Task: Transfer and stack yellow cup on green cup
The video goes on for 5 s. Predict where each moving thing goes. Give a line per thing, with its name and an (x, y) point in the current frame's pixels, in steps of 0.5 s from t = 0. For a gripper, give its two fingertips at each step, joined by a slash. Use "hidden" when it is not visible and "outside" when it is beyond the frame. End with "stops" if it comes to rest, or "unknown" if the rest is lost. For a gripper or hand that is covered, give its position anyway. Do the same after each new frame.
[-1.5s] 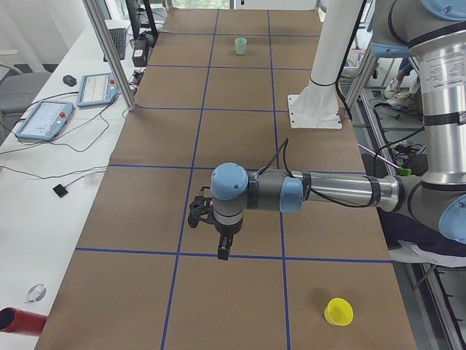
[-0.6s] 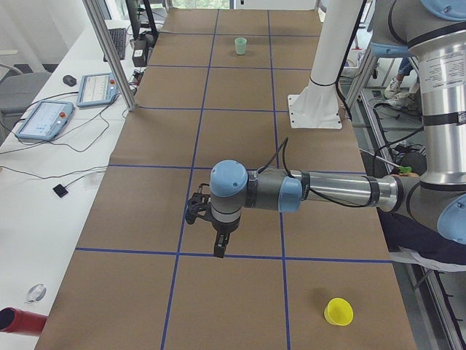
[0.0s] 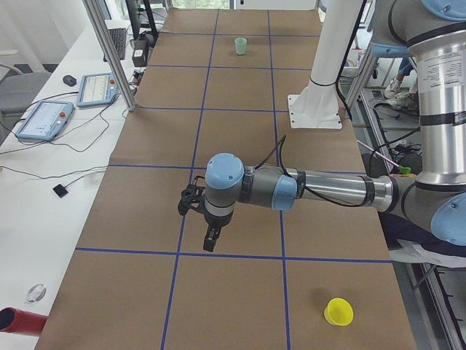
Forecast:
robot's left gripper: (206, 244)/(216, 220) (190, 229)/(203, 207) (180, 210)/(192, 187) (177, 190)/(183, 168) (177, 203)/(171, 182) (202, 219)/(183, 207) (239, 234)/(213, 233) (265, 246)/(239, 253) (285, 263)/(263, 278) (301, 274)/(284, 295) (314, 288)/(300, 311)

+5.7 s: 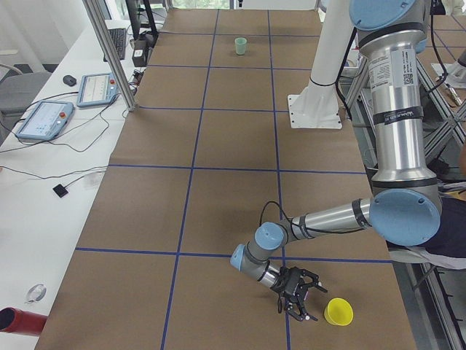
yellow cup: (339, 312) (339, 312) (339, 312) (339, 313) (339, 314) (339, 315) (340, 316) (344, 319) (357, 327) (368, 335) (356, 348)
robot's left gripper: (328, 293)/(319, 319) (333, 295)/(327, 322) (339, 298)/(335, 327) (343, 304)/(341, 332) (344, 303)/(342, 332) (345, 308)/(344, 329) (345, 308)/(343, 329) (351, 311)/(348, 333) (369, 318)/(365, 341) (380, 334)/outside outside

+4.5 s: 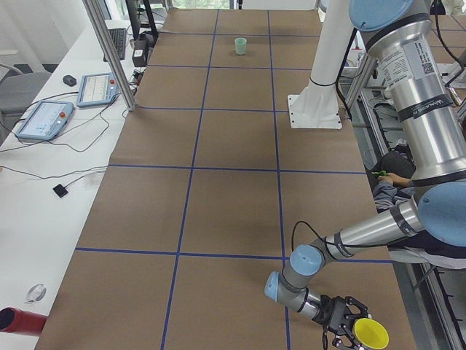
yellow cup: (369, 334) (357, 348) hidden hidden hidden hidden (159, 209) (175, 160) (194, 109) (210, 94) (217, 92)
robot's left gripper: (380, 332)/outside outside outside outside outside (176, 324)/(168, 303) (153, 237)/(158, 219) (164, 160)/(177, 148) (185, 117)/(201, 111) (205, 98)/(221, 95) (214, 97)/(229, 96)
robot's right gripper: (240, 11)/(238, 5) (235, 10)/(233, 3) (229, 8)/(227, 2) (225, 8)/(222, 1) (223, 8)/(220, 1) (223, 8)/(220, 1) (223, 8)/(220, 2) (221, 6)/(218, 1) (215, 6)/(210, 3) (212, 15)/(208, 13) (215, 33)/(213, 31)

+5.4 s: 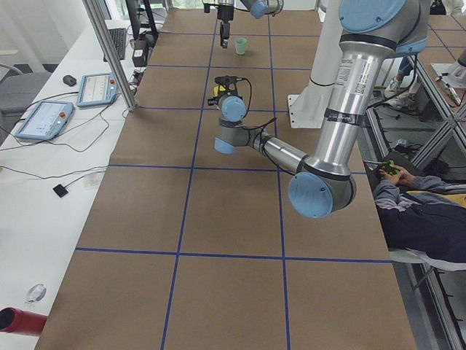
yellow cup: (221, 94) (226, 93) (230, 93) (233, 90) (234, 86) (235, 84) (235, 83) (235, 82) (235, 81) (234, 80) (224, 70)
robot's left gripper: (215, 99)/(229, 98) (221, 98)/(234, 97) (224, 95)/(237, 94) (226, 91)/(239, 91) (228, 87)/(240, 87) (228, 84)/(241, 84) (228, 83)/(241, 83) (229, 83)/(242, 82) (229, 83)/(247, 83) stops
robot's right gripper: (224, 50)/(222, 48) (234, 62)/(232, 60) (234, 71)/(233, 67) (233, 74)/(231, 69) (234, 76)/(232, 71) (236, 80)/(234, 74) (237, 82)/(235, 77) (236, 82)/(235, 81) (235, 81)/(235, 81) (234, 81)/(234, 81) (226, 73)/(226, 73)

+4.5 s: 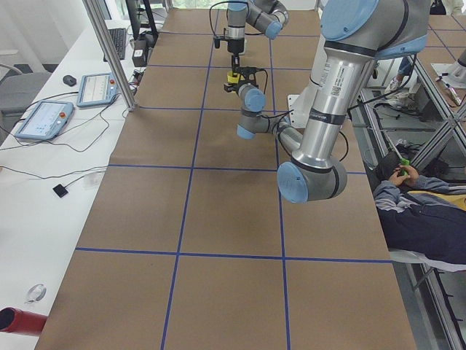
yellow cup: (234, 81) (225, 70) (215, 60) (210, 50) (212, 42) (217, 35) (222, 27) (228, 28) (234, 31) (238, 34) (239, 37)
robot's left gripper: (230, 84)/(247, 84) (229, 85)/(247, 85) (220, 89)/(237, 88) (201, 112)/(217, 110) (182, 149)/(199, 144) (171, 187)/(191, 176) (181, 232)/(197, 211) (201, 256)/(213, 232) (205, 256)/(217, 232) (211, 252)/(223, 228) (212, 251)/(224, 227)
robot's right gripper: (235, 81)/(235, 81) (227, 74)/(227, 74) (214, 60)/(214, 59) (209, 48)/(209, 48) (211, 42)/(211, 41) (215, 32)/(215, 32) (223, 25)/(223, 25) (233, 25)/(233, 25) (237, 27)/(237, 27) (238, 34)/(238, 34) (241, 35)/(240, 34)

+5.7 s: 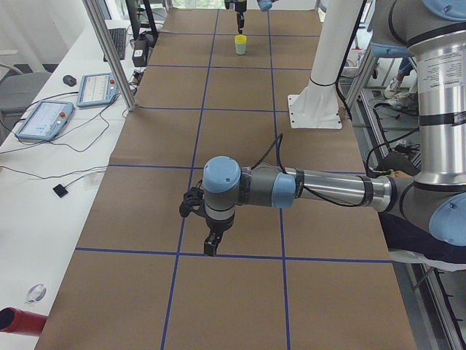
robot's left gripper: (213, 252)/(225, 228) (216, 254)/(228, 230) (219, 257)/(230, 233) (222, 260)/(232, 235) (224, 262)/(233, 237) (225, 261)/(234, 236) (226, 261)/(230, 234) stops
robot's right gripper: (241, 35)/(240, 33) (239, 31)/(237, 26) (237, 16)/(236, 10) (234, 3)/outside stops

